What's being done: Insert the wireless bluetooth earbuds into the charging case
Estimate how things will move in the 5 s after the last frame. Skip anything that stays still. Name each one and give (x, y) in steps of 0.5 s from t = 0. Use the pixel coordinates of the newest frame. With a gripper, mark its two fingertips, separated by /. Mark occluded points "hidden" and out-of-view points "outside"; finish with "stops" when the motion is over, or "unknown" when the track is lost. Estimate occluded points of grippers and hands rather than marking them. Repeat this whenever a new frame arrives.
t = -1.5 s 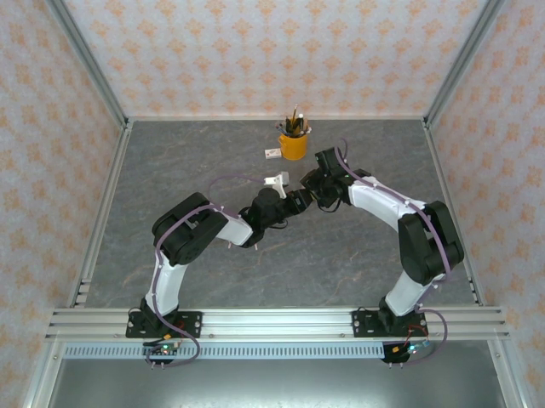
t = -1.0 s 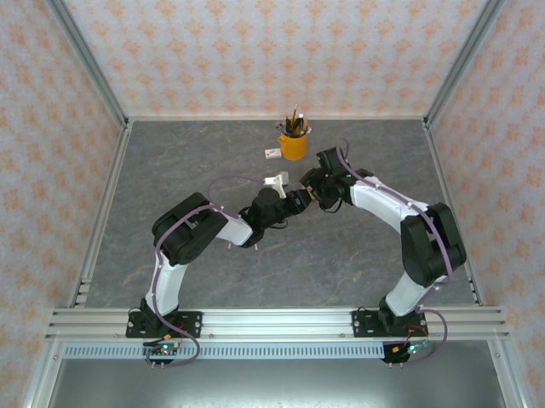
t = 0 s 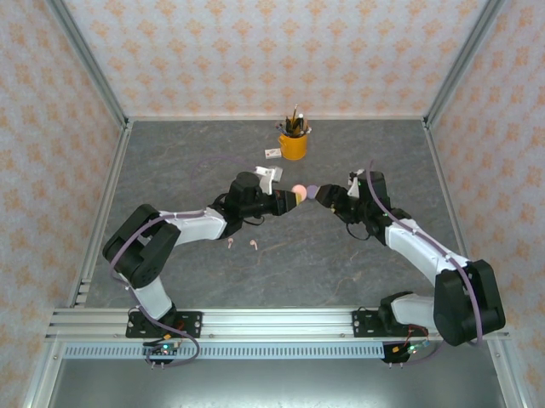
pink charging case: (299, 192) (298, 194) (297, 196) (298, 194) (300, 194) (303, 193) (306, 192) (308, 191) (310, 187) (313, 184) (315, 182)
robot's left gripper: (296, 198)/(299, 198) (296, 203)/(299, 204) (296, 203)/(299, 203) (297, 199)/(300, 200) (298, 199)/(301, 200) (301, 199)/(303, 199) (303, 198)/(305, 198) (305, 196)/(307, 197) (307, 189)/(309, 189) (308, 187)/(310, 187) (303, 187)/(316, 187)
robot's right gripper: (317, 195)/(330, 205) (307, 195)/(319, 203) (302, 199)/(313, 206) (308, 199)/(318, 206) (313, 198)/(322, 204) (312, 194)/(317, 198) (311, 195)/(315, 198) (312, 194)/(315, 197) (312, 192)/(314, 194) (313, 192)/(314, 192) (318, 193)/(318, 193)

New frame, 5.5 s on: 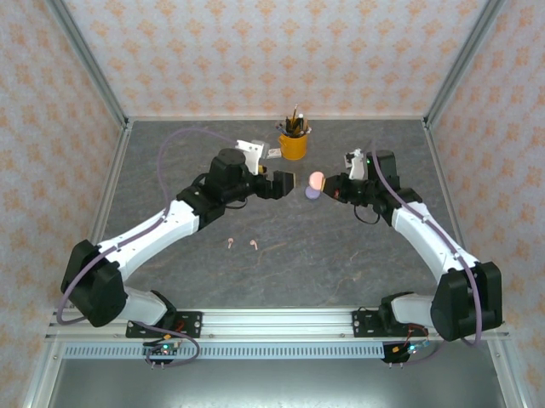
pink charging case: (317, 180) (313, 188) (308, 197) (305, 202) (305, 203) (305, 202) (305, 202) (305, 202) (304, 202) (284, 189) (251, 164)
robot's left gripper: (267, 170)/(293, 176) (246, 169)/(276, 179) (272, 189)/(292, 204) (289, 194)/(302, 206) (295, 196)/(305, 204) (299, 202)/(306, 208) (301, 203)/(307, 208) (303, 204)/(306, 207) (304, 206)/(306, 208) (282, 190)/(285, 192) (254, 168)/(258, 169)
robot's right gripper: (322, 187)/(322, 187) (314, 196)/(314, 196) (317, 199)/(317, 199) (313, 203)/(313, 203) (312, 201)/(312, 201) (311, 201)/(311, 201) (311, 201)/(311, 201) (311, 201)/(312, 201) (311, 201)/(312, 201) (315, 202)/(328, 199) (288, 236)/(302, 233)

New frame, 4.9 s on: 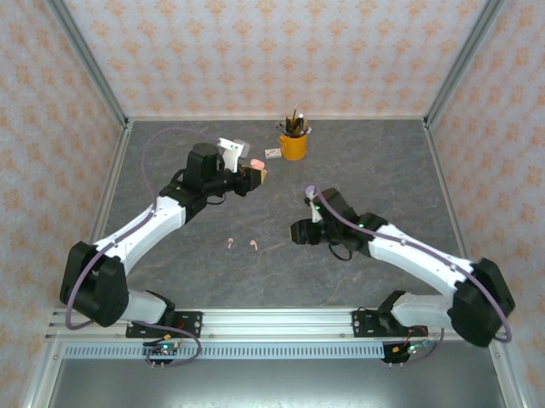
pink charging case: (257, 167) (224, 151) (217, 149) (210, 147) (229, 162) (255, 180) (256, 183) (258, 183) (262, 185) stops
pink earbud: (254, 244) hidden hidden hidden hidden hidden hidden (307, 243) (307, 243) (307, 243) hidden
robot's left gripper: (259, 172)/(263, 173) (227, 155)/(232, 155) (211, 150)/(216, 149) (211, 150)/(216, 149) (228, 156)/(232, 155) (259, 185)/(263, 186) (259, 188)/(264, 189) (261, 188)/(265, 189) (265, 190)/(269, 191) stops
robot's right gripper: (294, 232)/(308, 230) (256, 243)/(270, 237) (250, 243)/(260, 238) (255, 241)/(260, 238) (290, 234)/(295, 232) (305, 235)/(311, 233) (301, 231)/(313, 229) (312, 232)/(325, 235) (305, 235)/(317, 239) stops

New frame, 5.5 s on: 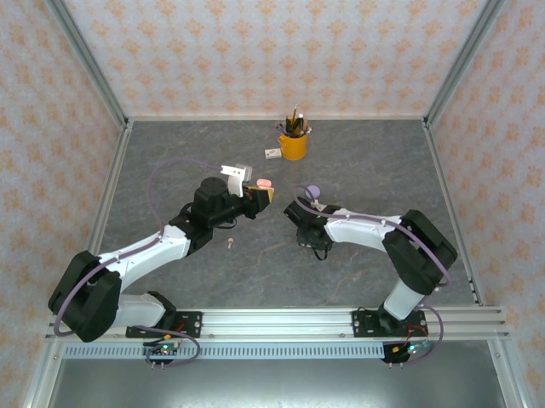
pink charging case: (264, 185) (265, 187) (267, 193) (271, 209) (284, 207) (293, 201) (297, 197) (298, 197) (301, 198) (294, 199) (281, 200)
robot's left gripper: (267, 191)/(271, 192) (267, 191)/(272, 192) (271, 197)/(275, 200) (270, 215)/(274, 219) (284, 209)/(287, 214) (293, 202)/(297, 207) (298, 199)/(301, 204) (299, 201)/(302, 206) (303, 200)/(306, 205) (293, 196)/(297, 201) (279, 202)/(283, 206)
robot's right gripper: (309, 239)/(315, 240) (308, 239)/(313, 240) (316, 231)/(320, 232) (322, 228)/(326, 229) (326, 204)/(330, 204) (321, 195)/(325, 195) (316, 193)/(320, 193) (316, 193)/(319, 193) (315, 193)/(319, 193) (322, 201)/(325, 201) (327, 231)/(330, 231)

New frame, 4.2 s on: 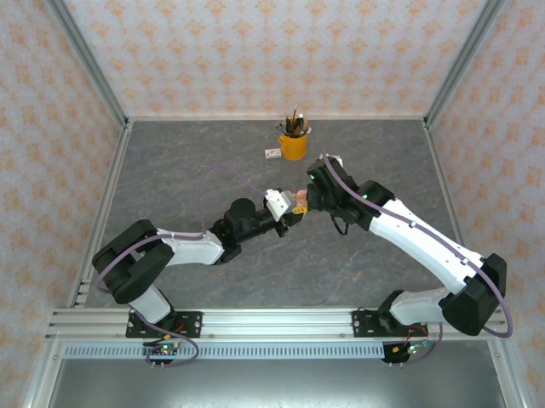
pink charging case: (301, 199) (289, 200) (278, 199) (273, 189) (269, 181) (271, 181) stops
robot's left gripper: (303, 200)/(306, 205) (284, 198)/(288, 202) (280, 202)/(284, 207) (277, 191)/(281, 196) (270, 183)/(275, 187) (273, 183)/(277, 188) stops
robot's right gripper: (316, 192)/(319, 192) (325, 213)/(329, 213) (327, 237)/(330, 237) (321, 236)/(324, 236) (326, 235)/(337, 235) (327, 251)/(340, 250) (328, 251)/(337, 251) (330, 252)/(333, 252) (328, 248)/(330, 248) (324, 248)/(332, 249) (324, 251)/(333, 251)

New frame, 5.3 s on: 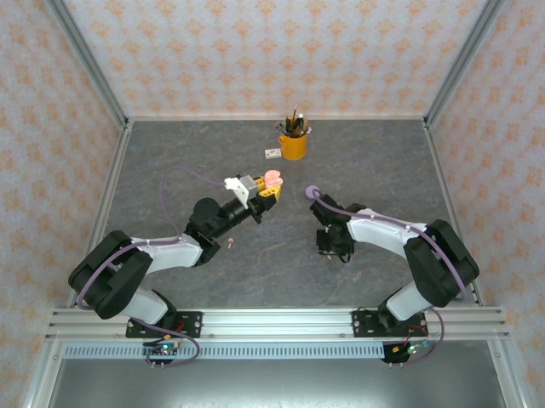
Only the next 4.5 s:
pink charging case: (273, 178) (273, 178) (273, 178) (274, 179) (276, 182) (279, 180) (283, 177) (285, 173) (288, 169) (287, 167)
robot's left gripper: (275, 181)/(279, 186) (275, 181)/(279, 185) (275, 181)/(279, 185) (275, 181)/(279, 186) (278, 184)/(282, 188) (281, 184)/(285, 189) (284, 180)/(288, 185) (287, 174)/(290, 179) (290, 172)/(294, 177) (291, 170)/(294, 175)
robot's right gripper: (326, 251)/(333, 251) (326, 251)/(333, 251) (327, 252)/(332, 253) (328, 251)/(330, 251) (322, 223)/(324, 223) (319, 191)/(321, 191) (311, 167)/(313, 167) (303, 162)/(305, 162) (298, 161)/(300, 161) (297, 163)/(299, 163)

